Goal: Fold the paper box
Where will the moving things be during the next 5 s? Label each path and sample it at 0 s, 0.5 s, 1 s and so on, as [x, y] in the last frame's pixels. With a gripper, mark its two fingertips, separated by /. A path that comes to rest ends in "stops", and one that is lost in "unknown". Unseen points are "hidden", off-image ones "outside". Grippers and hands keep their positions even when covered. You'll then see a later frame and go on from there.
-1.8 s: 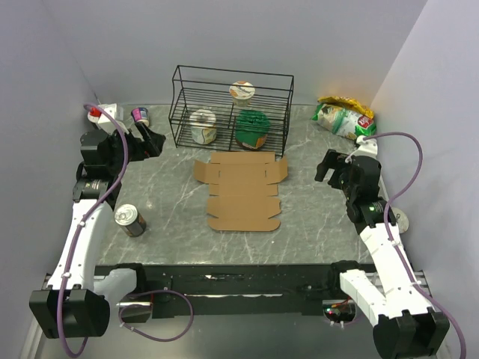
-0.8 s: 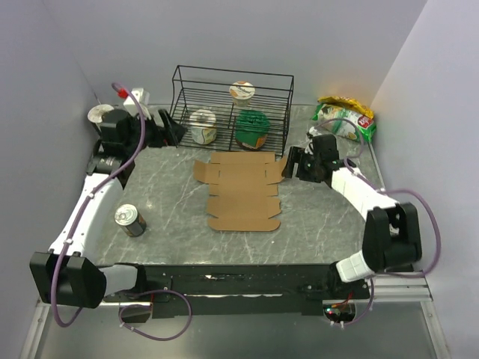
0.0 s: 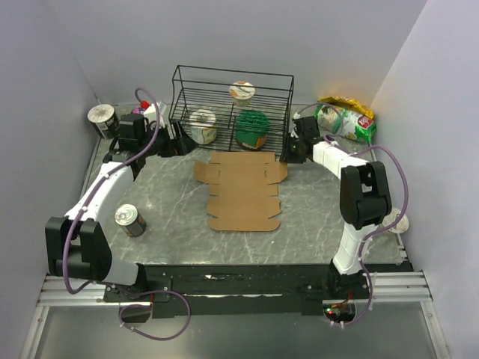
brown cardboard box blank: [242, 190] [243, 197] [253, 188] [260, 181] [260, 181] [257, 186] [257, 192] [258, 197] [254, 206] [252, 209] [252, 209]
robot's left gripper: [180, 146]/[198, 145] [184, 151]/[201, 149] [181, 145]/[196, 142] [190, 149]/[203, 146] [203, 165]/[215, 160] [213, 166]/[220, 164] [221, 167]/[222, 167] [220, 163]/[220, 163] [219, 172]/[219, 172] stops
robot's right gripper: [280, 160]/[287, 161] [281, 170]/[281, 170] [292, 161]/[292, 161] [304, 154]/[304, 154] [302, 154]/[302, 154] [298, 158]/[298, 158] [298, 162]/[298, 162] [290, 168]/[311, 167] [280, 162]/[297, 150] [262, 176]/[272, 160] [263, 173]/[264, 171]

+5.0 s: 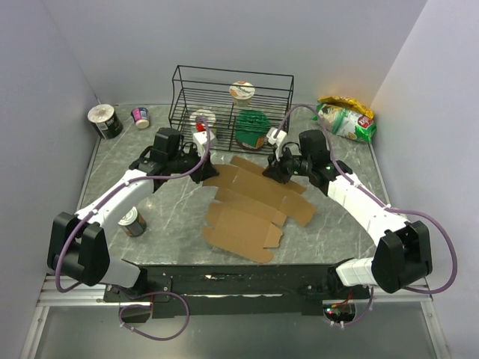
brown cardboard box blank: [251, 209] [251, 212] [248, 216] [244, 221] [239, 227] [236, 227] [240, 218] [244, 210] [243, 213] [242, 216] [239, 217]
robot's left gripper: [219, 173]/[219, 173] [203, 159]/[220, 169] [200, 181]/[219, 184] [210, 193]/[225, 196] [212, 202]/[224, 205] [213, 203]/[228, 206] [206, 193]/[227, 196] [226, 202]/[239, 204] [238, 213]/[243, 214] [240, 214]/[245, 214] [218, 196]/[233, 199]
robot's right gripper: [262, 173]/[263, 172] [262, 180]/[262, 180] [261, 187]/[261, 187] [258, 190]/[258, 190] [253, 197]/[253, 197] [251, 199]/[251, 199] [261, 179]/[261, 179] [259, 178]/[259, 178] [251, 184]/[251, 184] [247, 189]/[247, 189] [246, 190]/[246, 190]

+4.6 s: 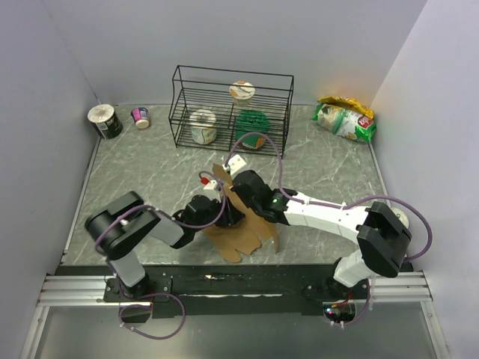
robot's left gripper: [238, 213]/[244, 214] [208, 195]/[224, 197] [207, 189]/[225, 194] [216, 184]/[231, 191] [220, 188]/[228, 192] [226, 193]/[231, 196] [219, 191]/[230, 196] [201, 179]/[218, 185] [209, 159]/[225, 165] [218, 171]/[231, 173] [220, 177]/[232, 177]

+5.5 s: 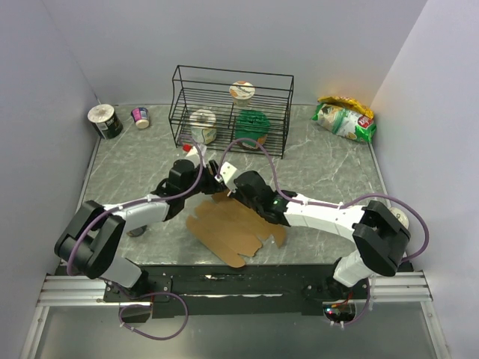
brown cardboard box blank: [236, 223] [234, 228] [236, 214] [234, 222] [233, 225] [233, 226] [232, 231] [232, 232] [236, 227] [239, 223] [239, 223]
robot's left gripper: [225, 181]/[235, 180] [188, 166]/[204, 162] [178, 163]/[193, 157] [182, 164]/[196, 158] [195, 174]/[202, 171] [200, 186]/[205, 183] [205, 191]/[209, 189] [212, 194]/[216, 192] [212, 194]/[216, 193] [215, 194]/[219, 193] [210, 197]/[219, 197]
robot's right gripper: [244, 189]/[244, 189] [247, 196]/[247, 196] [244, 182]/[244, 182] [235, 198]/[235, 198] [233, 201]/[233, 201] [233, 201]/[233, 201] [236, 200]/[236, 200] [237, 202]/[237, 202] [237, 197]/[237, 197] stops

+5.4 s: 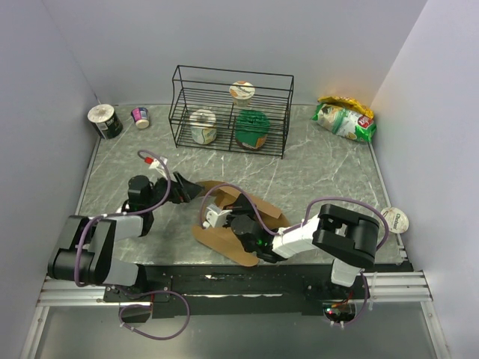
robot's left gripper: [192, 187]/[204, 187] [178, 173]/[192, 169] [190, 178]/[203, 178] [200, 188]/[209, 190] [207, 193]/[213, 196] [210, 193]/[215, 197] [193, 176]/[206, 182] [197, 172]/[210, 173] [208, 183]/[218, 184] [211, 192]/[220, 195] [208, 193]/[220, 197]

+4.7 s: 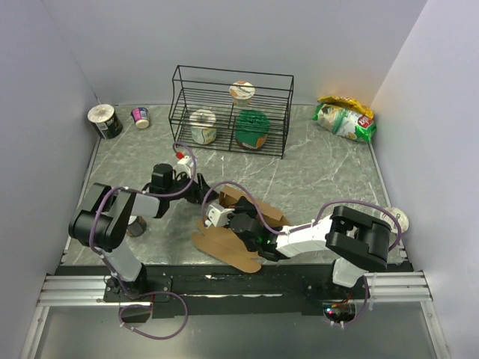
brown cardboard box blank: [240, 228] [240, 228] [240, 229] [238, 229] [236, 230] [237, 235] [242, 241] [250, 239] stops
robot's left gripper: [210, 192]/[220, 196] [207, 194]/[219, 199] [214, 197]/[225, 204] [219, 195]/[227, 201] [223, 195]/[227, 198] [226, 202]/[228, 204] [232, 207]/[234, 208] [238, 205]/[240, 206] [239, 205]/[240, 205] [239, 206]/[240, 206] [238, 209]/[242, 211]
robot's right gripper: [241, 198]/[241, 198] [241, 198]/[241, 198] [242, 198]/[242, 198] [242, 199]/[242, 199] [243, 199]/[243, 199] [242, 204]/[246, 198] [251, 209]/[265, 196] [255, 198]/[272, 191] [253, 194]/[263, 191] [249, 199]/[257, 197] [251, 200]/[259, 199]

